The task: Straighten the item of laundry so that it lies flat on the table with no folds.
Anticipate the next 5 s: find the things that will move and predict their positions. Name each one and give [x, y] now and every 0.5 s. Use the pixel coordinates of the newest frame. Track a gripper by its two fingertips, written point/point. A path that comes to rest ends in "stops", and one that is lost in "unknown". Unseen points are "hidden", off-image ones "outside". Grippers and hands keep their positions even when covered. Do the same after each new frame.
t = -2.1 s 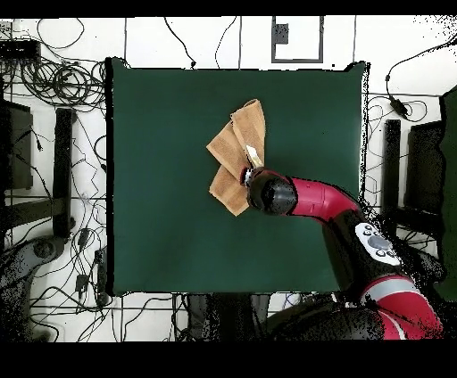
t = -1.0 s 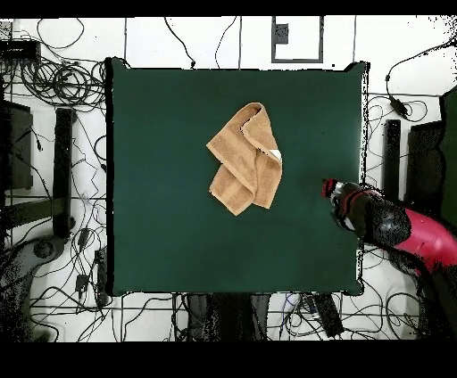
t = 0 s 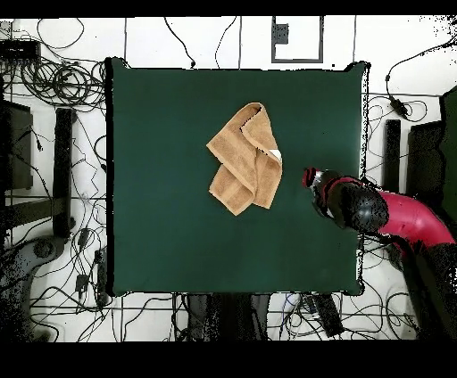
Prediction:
gripper: [317, 171]/[330, 175] [278, 159]/[292, 162] [257, 134]/[271, 136] [255, 122]/[269, 125] [250, 125]/[262, 128] [250, 123]/[262, 126] [241, 121]/[254, 124] [223, 115]/[237, 119] [218, 115]/[232, 119] [224, 127]/[238, 131] [227, 142]/[240, 145]

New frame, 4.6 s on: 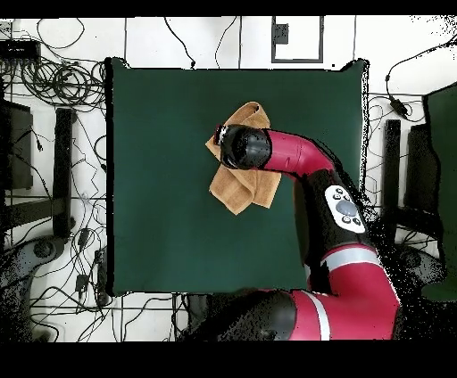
tan towel: [245, 159] [245, 159] [245, 159] [252, 160] [262, 161] [267, 158] stops
gripper: [226, 132]/[239, 136] [226, 142]/[239, 146] [228, 142]/[241, 145] [240, 143]/[252, 147] [271, 148]/[283, 152] [282, 152]/[294, 156] [285, 155]/[298, 160] [279, 155]/[292, 159] [262, 150]/[275, 154] [247, 143]/[260, 147] [247, 143]/[260, 147]

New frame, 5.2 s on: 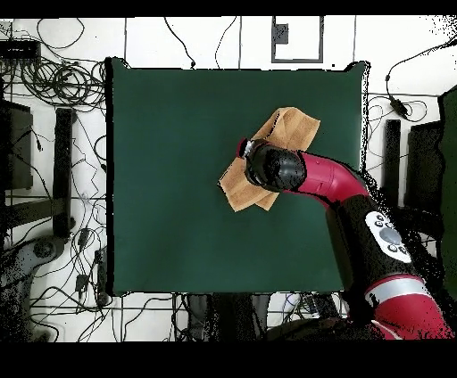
gripper: [247, 145]/[260, 149] [239, 166]/[252, 169] [239, 169]/[253, 172] [251, 171]/[265, 173] [260, 172]/[274, 173] [260, 171]/[274, 172] [260, 170]/[274, 172] [262, 171]/[276, 173] [265, 172]/[280, 174] [264, 175]/[279, 177] [264, 175]/[278, 177]

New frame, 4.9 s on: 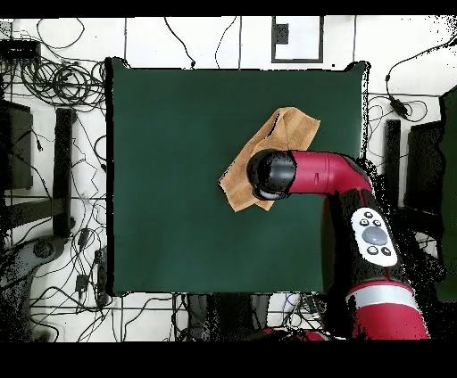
gripper: [264, 175]/[278, 177] [267, 178]/[281, 179] [272, 180]/[286, 181] [278, 178]/[292, 180] [279, 175]/[292, 177] [283, 174]/[297, 175] [299, 171]/[299, 171] [298, 171]/[298, 171] [299, 171]/[299, 171] [298, 172]/[298, 172] [291, 164]/[291, 164]

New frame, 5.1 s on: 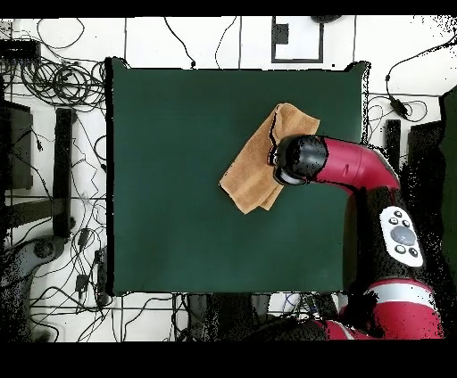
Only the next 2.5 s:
tan towel: [268, 156] [268, 153] [268, 151] [267, 149] stops
gripper: [288, 161]/[288, 161] [274, 143]/[274, 143] [271, 137]/[271, 137] [269, 128]/[269, 128] [261, 124]/[261, 124] [244, 117]/[244, 117]

